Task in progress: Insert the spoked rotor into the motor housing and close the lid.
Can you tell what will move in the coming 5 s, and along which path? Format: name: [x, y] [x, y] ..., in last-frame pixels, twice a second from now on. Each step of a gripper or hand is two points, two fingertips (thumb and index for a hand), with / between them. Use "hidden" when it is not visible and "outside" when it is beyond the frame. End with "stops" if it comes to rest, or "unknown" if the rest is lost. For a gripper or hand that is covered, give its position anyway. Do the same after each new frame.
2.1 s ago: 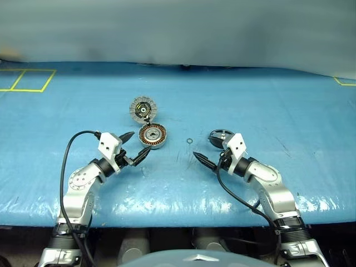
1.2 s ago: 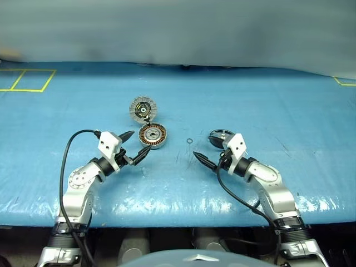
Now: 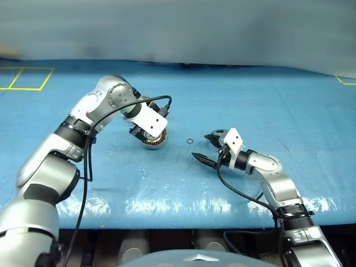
motor housing with copper coils: [152, 136] [152, 136] [152, 136] [152, 136] [152, 137] [152, 137] [154, 141] [163, 158] [166, 161] [170, 159] [170, 159]
round silver motor lid: [143, 110] [143, 110] [143, 110] [144, 109] [144, 109] [144, 109] [148, 113] [162, 126] stops
left gripper: [161, 123]/[142, 142] [159, 123]/[141, 143] [157, 124]/[138, 145] [156, 127]/[137, 148] [157, 130]/[140, 151] [159, 132]/[143, 151] [160, 138]/[147, 153] [166, 150]/[150, 167] [168, 153]/[152, 171] [169, 148]/[152, 170] [168, 138]/[165, 165]
right gripper: [191, 153]/[204, 136] [188, 152]/[202, 136] [186, 152]/[201, 137] [187, 152]/[202, 137] [187, 152]/[202, 138] [188, 153]/[203, 139] [189, 151]/[204, 137] [189, 150]/[205, 136] [188, 151]/[203, 136] [187, 150]/[202, 136] [185, 148]/[201, 135]

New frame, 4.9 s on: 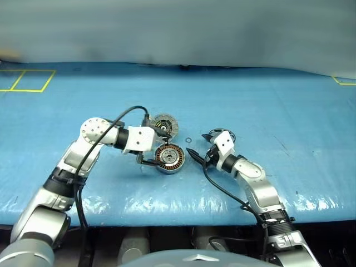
small dark washer: [190, 141] [190, 141] [190, 141] [186, 142] [174, 145] [168, 153] [169, 155] [170, 157] stops
left gripper: [171, 137]/[165, 165] [153, 143]/[162, 165] [149, 146]/[160, 167] [151, 149]/[162, 171] [153, 150]/[163, 172] [153, 152]/[164, 173] stops
right gripper: [186, 148]/[201, 135] [184, 150]/[199, 137] [184, 142]/[193, 136] [184, 143]/[187, 140] [172, 148]/[176, 142] [167, 155]/[169, 150] [166, 158]/[169, 150] [162, 160]/[170, 148] [167, 154]/[169, 151] stops

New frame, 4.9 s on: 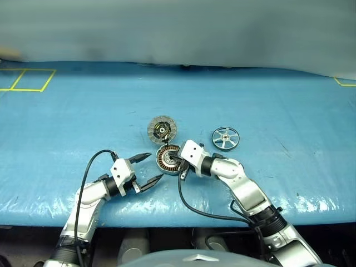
spoked rotor: [225, 139] [225, 139] [225, 139] [225, 139] [225, 139] [225, 139] [225, 139] [225, 139] [202, 133] [196, 131] [197, 132]
right gripper: [169, 155]/[170, 152] [172, 152]/[174, 149] [170, 153]/[172, 150] [169, 155]/[170, 152] [165, 156]/[166, 154] [170, 153]/[172, 151] [196, 150]/[198, 147] [221, 148]/[224, 143] [223, 143]/[230, 137] [206, 136]/[212, 130] [199, 138]/[204, 132]
human hand: outside outside outside outside outside outside outside [243, 133]/[239, 134] [213, 125]/[212, 122] outside outside

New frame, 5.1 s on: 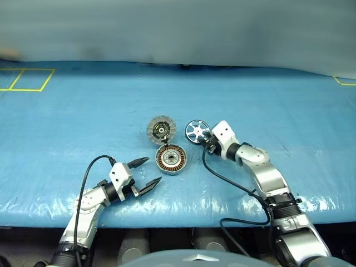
spoked rotor: [197, 132] [199, 133] [191, 137] [176, 151] [174, 155] [171, 157] stops
left gripper: [149, 158]/[162, 177] [149, 158]/[162, 177] [150, 159]/[162, 179] [151, 159]/[163, 179] [150, 160]/[162, 179] [150, 160]/[162, 179] [150, 160]/[162, 179] [149, 160]/[161, 179] [140, 152]/[155, 166] [135, 132]/[142, 138] [147, 112]/[149, 114]
right gripper: [198, 139]/[203, 133] [201, 139]/[204, 135] [195, 144]/[197, 141] [181, 157]/[183, 154] [178, 160]/[180, 157] [178, 161]/[180, 156] [168, 156]/[169, 152] [165, 155]/[166, 152] [181, 141]/[183, 138] [184, 147]/[186, 144] [185, 154]/[187, 150]

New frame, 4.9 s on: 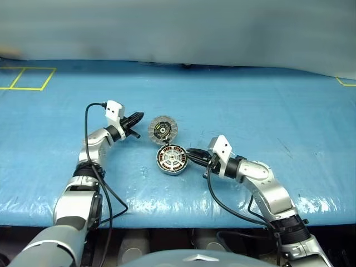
round silver motor lid: [162, 130] [163, 130] [171, 154] [172, 157] [171, 157] [171, 157] [170, 157] [172, 156] stops
left gripper: [142, 112]/[144, 113] [166, 113]/[169, 115] [176, 142]/[179, 146] [176, 154]/[177, 157] [169, 146]/[170, 148] [155, 160]/[157, 162] [160, 172]/[162, 174] [161, 176]/[162, 178] stops
right gripper: [184, 154]/[186, 150] [186, 154]/[189, 150] [195, 149]/[197, 145] [192, 147]/[195, 144] [177, 147]/[180, 144] [163, 160]/[173, 145] [162, 162]/[171, 146] [164, 160]/[173, 144] [164, 159]/[173, 144] stops

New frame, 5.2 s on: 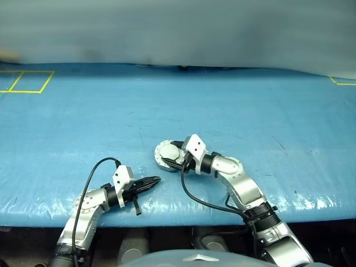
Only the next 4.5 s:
motor housing with copper coils: [170, 157] [170, 157] [170, 157] [171, 157] [171, 157] [171, 157] [170, 157] [169, 156] [169, 152] [172, 145]
round silver motor lid: [169, 154] [169, 154] [170, 154] [171, 154] [171, 154] [171, 155] [170, 155] [168, 154] [168, 150] [172, 143]
left gripper: [159, 177]/[161, 179] [159, 170]/[161, 171] [160, 161]/[161, 163] [161, 155]/[162, 157] [161, 156]/[162, 157] [160, 156]/[162, 158] [160, 157]/[162, 158] [157, 155]/[158, 157] [147, 142]/[149, 144] [144, 139]/[145, 141]
right gripper: [161, 158]/[170, 142] [160, 158]/[170, 143] [161, 158]/[170, 143] [162, 159]/[171, 144] [167, 159]/[175, 149] [174, 157]/[179, 158] [177, 153]/[180, 157] [179, 153]/[182, 157] [180, 149]/[182, 154] [185, 139]/[187, 144]

